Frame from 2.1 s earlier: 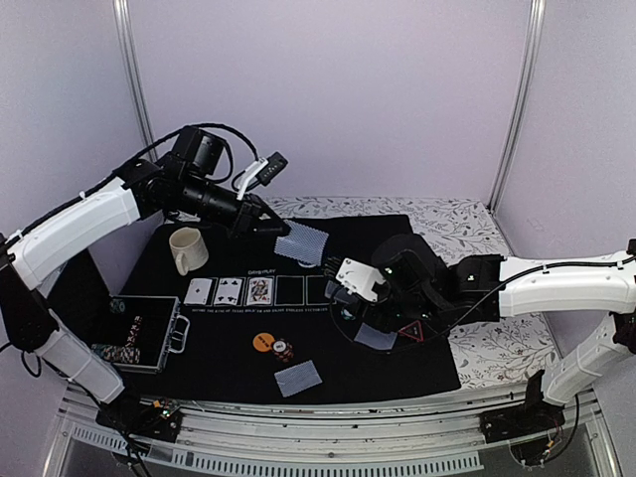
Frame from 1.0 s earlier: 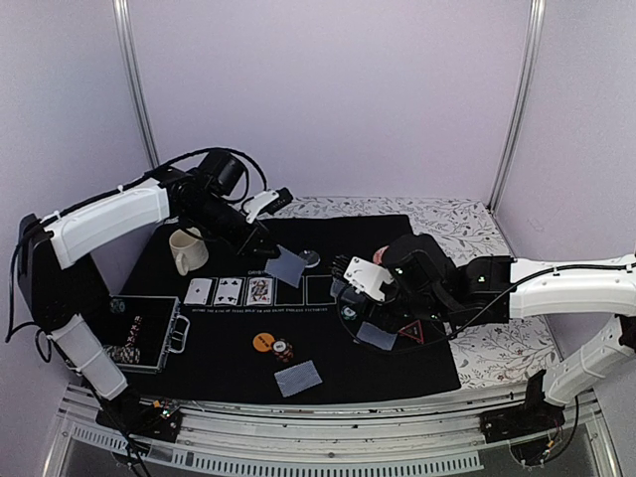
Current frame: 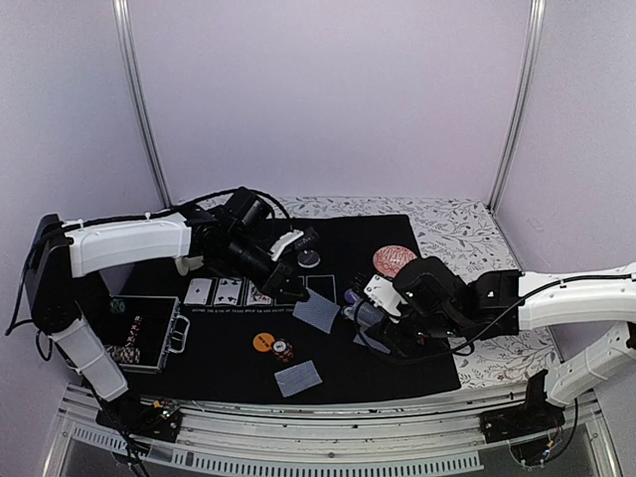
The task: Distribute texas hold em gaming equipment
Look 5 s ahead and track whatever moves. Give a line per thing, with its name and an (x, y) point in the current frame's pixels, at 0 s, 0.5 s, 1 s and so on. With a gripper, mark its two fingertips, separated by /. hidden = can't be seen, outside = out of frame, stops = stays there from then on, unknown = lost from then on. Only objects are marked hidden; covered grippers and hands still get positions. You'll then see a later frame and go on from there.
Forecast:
blue-backed playing card: (316, 310) (295, 285) (289, 277) (281, 265) (272, 253) (270, 254) (268, 254) (268, 254) (262, 249) (253, 241) (229, 231)
deck of blue-backed cards: (366, 314) (369, 353) (367, 365) (368, 367) stops
red and black triangular marker: (412, 331) hidden hidden hidden (413, 331) (416, 333) (419, 334) (422, 334) (420, 316) (418, 293) (382, 257)
blue-backed playing card: (366, 313) (369, 351) (367, 363) (368, 365) stops
left gripper: (309, 294)/(307, 299) (288, 272)/(286, 276) (281, 264)/(279, 268) (273, 253)/(271, 257) (263, 242)/(262, 246) (261, 243)/(260, 247) (259, 243)/(258, 247) (259, 243)/(258, 247) (252, 238)/(251, 242) (243, 231)/(242, 235) (220, 224)/(219, 228)
right gripper: (363, 308)/(364, 322) (371, 348)/(367, 363) (367, 360)/(364, 378) (383, 345)/(379, 362) (413, 324)/(403, 332) (417, 327)/(404, 331) (421, 329)/(404, 331) (423, 330)/(407, 331) (421, 312)/(406, 313) (419, 289)/(404, 290) (361, 260)/(348, 261)

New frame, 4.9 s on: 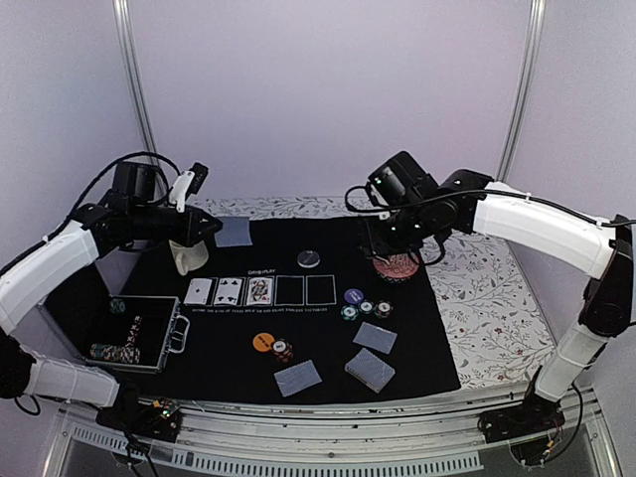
blue-backed playing card: (233, 232) (222, 231) (216, 231) (213, 231) (219, 232) (271, 277) (281, 287) (288, 268) (288, 285) stops
red and black triangular marker: (382, 257) hidden hidden hidden (237, 367) stops
left gripper: (223, 224)/(222, 228) (213, 224)/(212, 228) (207, 225)/(206, 229) (204, 225)/(203, 229) (210, 225)/(209, 230) (259, 263)/(258, 268) (267, 270)/(265, 280) (231, 237)/(223, 254) (218, 228)/(208, 246) stops
right gripper: (383, 253)/(369, 255) (311, 274)/(300, 274) (253, 334)/(241, 331) (243, 366)/(230, 361) (245, 369)/(223, 361) (276, 282)/(268, 286) (286, 282)/(282, 287) (291, 266)/(290, 271) (288, 281)/(288, 287) stops

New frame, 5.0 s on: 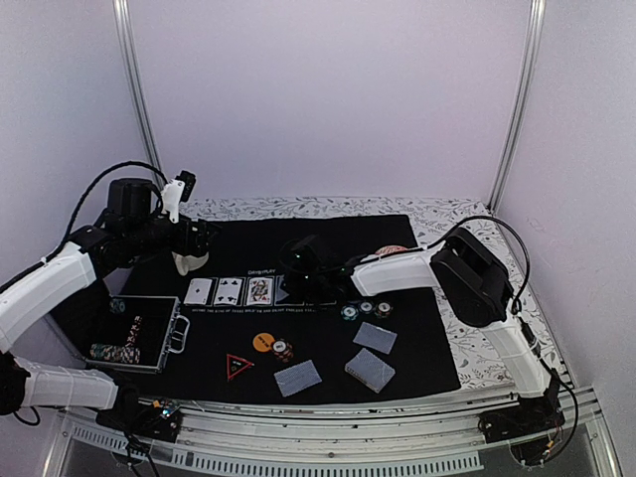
right gripper: (285, 285)/(287, 291) (284, 284)/(286, 290) (285, 285)/(286, 291) (287, 287)/(288, 293) (285, 286)/(287, 293) (283, 281)/(289, 291) (288, 279)/(293, 289) (293, 282)/(297, 291) (292, 284)/(296, 293) (295, 285)/(299, 294) (297, 274)/(302, 288)

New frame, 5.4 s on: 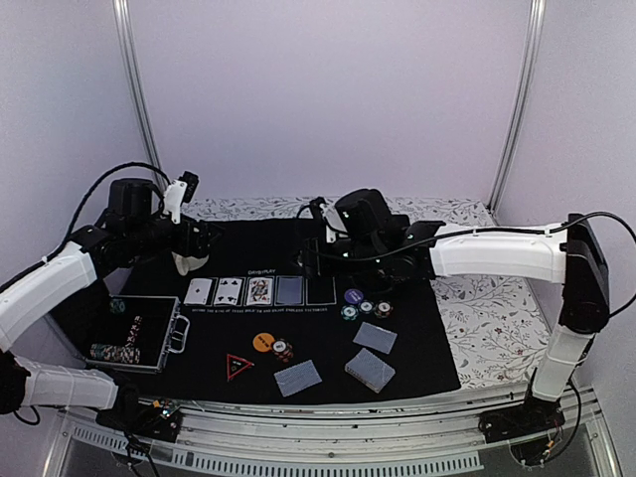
left gripper: (224, 230)/(212, 248) (281, 294)/(278, 329) (309, 370)/(314, 381) stops
right gripper: (297, 256)/(305, 277) (353, 313)/(375, 333) (371, 355)/(392, 368) (375, 359)/(390, 372) (378, 363)/(388, 375) (376, 365)/(383, 376) (372, 363)/(379, 377) (374, 365)/(379, 381) (390, 367)/(396, 380) (408, 369)/(412, 377) (395, 372)/(397, 377)

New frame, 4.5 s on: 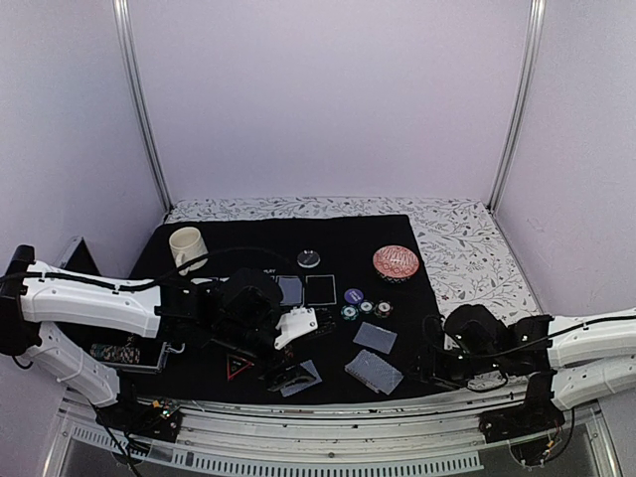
blue-backed playing card: (379, 373) (378, 373) (377, 373) (376, 373) (375, 371) (370, 365) (369, 365) (369, 366) (368, 367) (363, 363) (355, 349)
left gripper: (308, 371)/(315, 380) (308, 371)/(315, 380) (308, 371)/(315, 379) (307, 371)/(314, 378) (303, 363)/(307, 374) (287, 325)/(272, 348) (278, 308)/(257, 329) stops
right gripper: (409, 369)/(413, 377) (395, 372)/(397, 377) (396, 374)/(399, 378) (397, 373)/(399, 378) (399, 368)/(401, 374) (386, 341)/(391, 348) (372, 338)/(380, 346) (356, 335)/(372, 342) (354, 342)/(367, 349) (353, 339)/(362, 345) (349, 324)/(355, 328)

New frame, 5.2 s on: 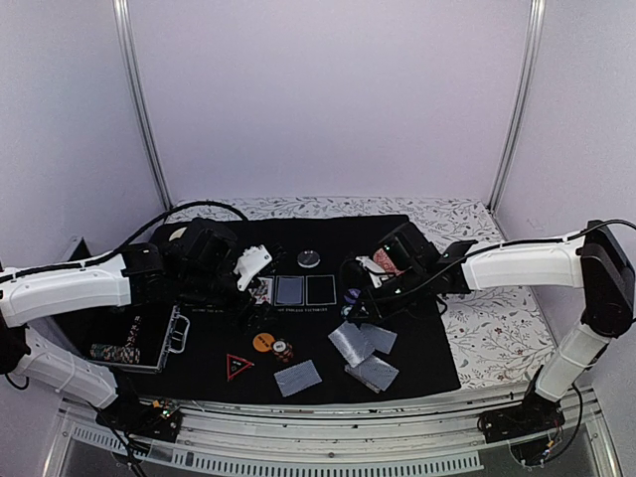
blue-backed playing card: (351, 343) (327, 291) (320, 279) (320, 288) stops
left gripper: (275, 311)/(252, 331) (276, 310)/(252, 330) (276, 308)/(252, 328) (275, 305)/(251, 325) (274, 304)/(250, 324) (274, 303)/(250, 323) (268, 295)/(245, 316) (230, 258)/(215, 281) (156, 218)/(157, 242) (164, 233)/(166, 257) (171, 245)/(173, 270)
right gripper: (347, 317)/(352, 321) (329, 268)/(333, 271) (326, 259)/(329, 262) (329, 270)/(333, 273) (329, 272)/(334, 275) (330, 270)/(336, 275) (334, 249)/(342, 259) (372, 180)/(387, 202) (488, 209)/(491, 240) (486, 228)/(486, 257) (484, 244)/(481, 272)

